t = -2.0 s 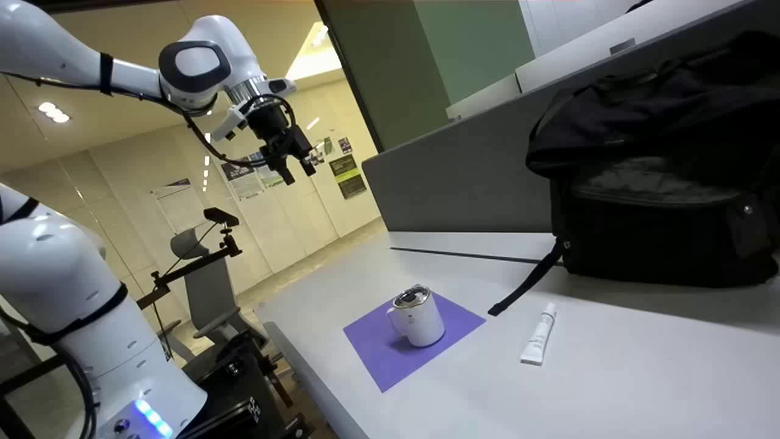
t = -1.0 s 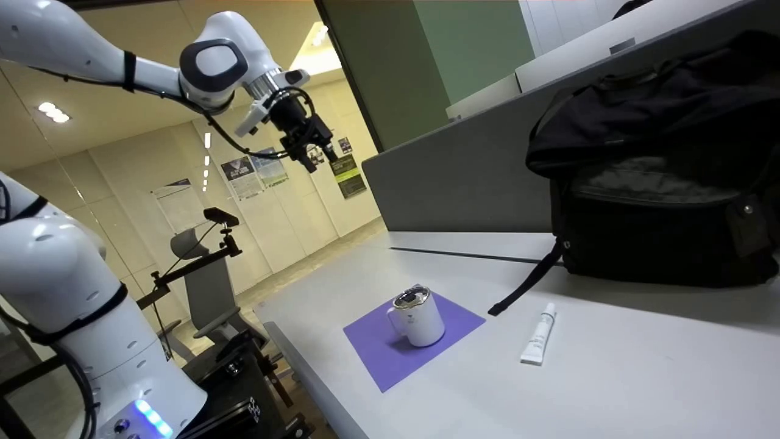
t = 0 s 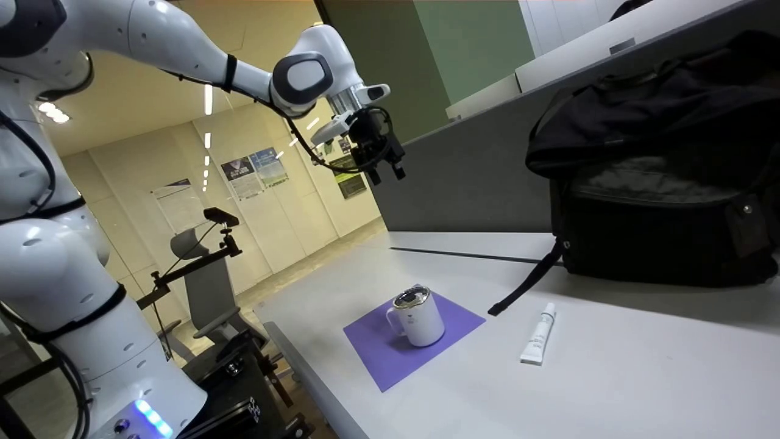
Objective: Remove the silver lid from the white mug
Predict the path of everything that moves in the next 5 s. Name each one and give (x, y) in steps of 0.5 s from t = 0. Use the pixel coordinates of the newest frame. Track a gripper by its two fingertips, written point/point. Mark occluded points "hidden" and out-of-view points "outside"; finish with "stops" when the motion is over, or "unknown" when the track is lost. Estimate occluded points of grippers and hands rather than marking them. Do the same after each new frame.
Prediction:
gripper: (402, 178)/(380, 184) (402, 182)/(379, 187) (402, 211)/(382, 214) (408, 232)/(400, 231) (402, 246)/(401, 246) (402, 246)/(401, 246) (401, 259)/(401, 259) (400, 285)/(400, 284) (401, 295)/(401, 295) (402, 299)/(401, 299) (405, 301)/(405, 301)

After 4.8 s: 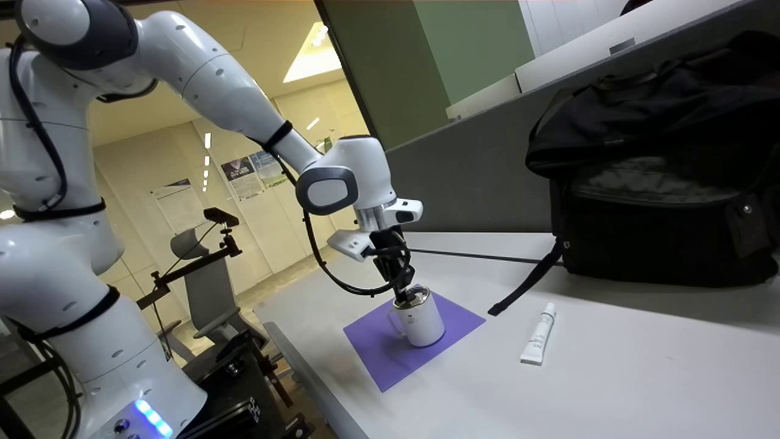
gripper: (403, 300)/(403, 300) (407, 302)/(407, 302) (410, 289)/(410, 289) (405, 292)/(405, 291) (405, 297)/(405, 297) (408, 297)/(408, 297) (410, 296)/(409, 296) (405, 254)/(405, 254) (394, 197)/(394, 197) (378, 147)/(378, 147) (390, 184)/(390, 184)

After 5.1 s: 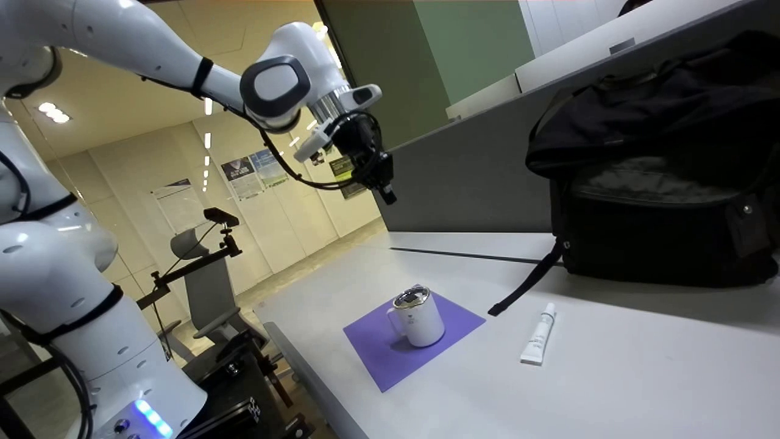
gripper: (394, 202)/(393, 202) (403, 251)/(402, 251) (406, 277)/(406, 277) (410, 290)/(410, 290) (414, 295)/(414, 295) (414, 298)/(414, 298) (414, 298)/(414, 297) (410, 297)/(410, 297) (410, 297)/(409, 297) (409, 263)/(409, 263) (394, 193)/(394, 193)

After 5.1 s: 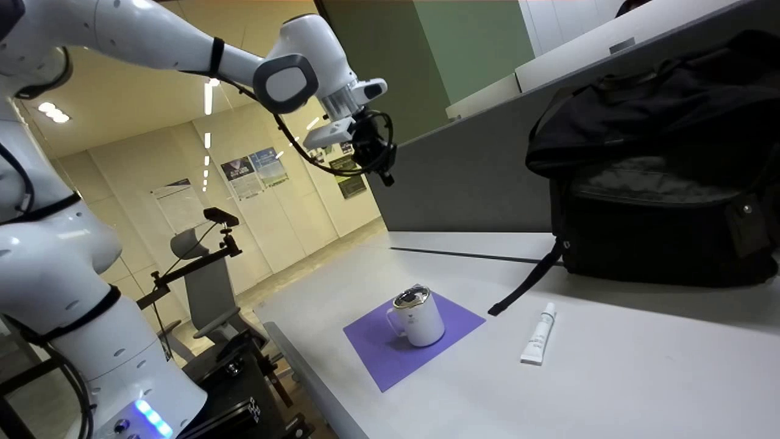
gripper: (392, 186)/(392, 186) (375, 162)/(374, 162) (365, 175)/(364, 175) (384, 217)/(384, 217) (390, 269)/(390, 269) (401, 287)/(401, 287) (403, 292)/(403, 292) (405, 296)/(405, 296) (407, 297)/(406, 297) (408, 298)/(408, 298) (405, 254)/(405, 254)

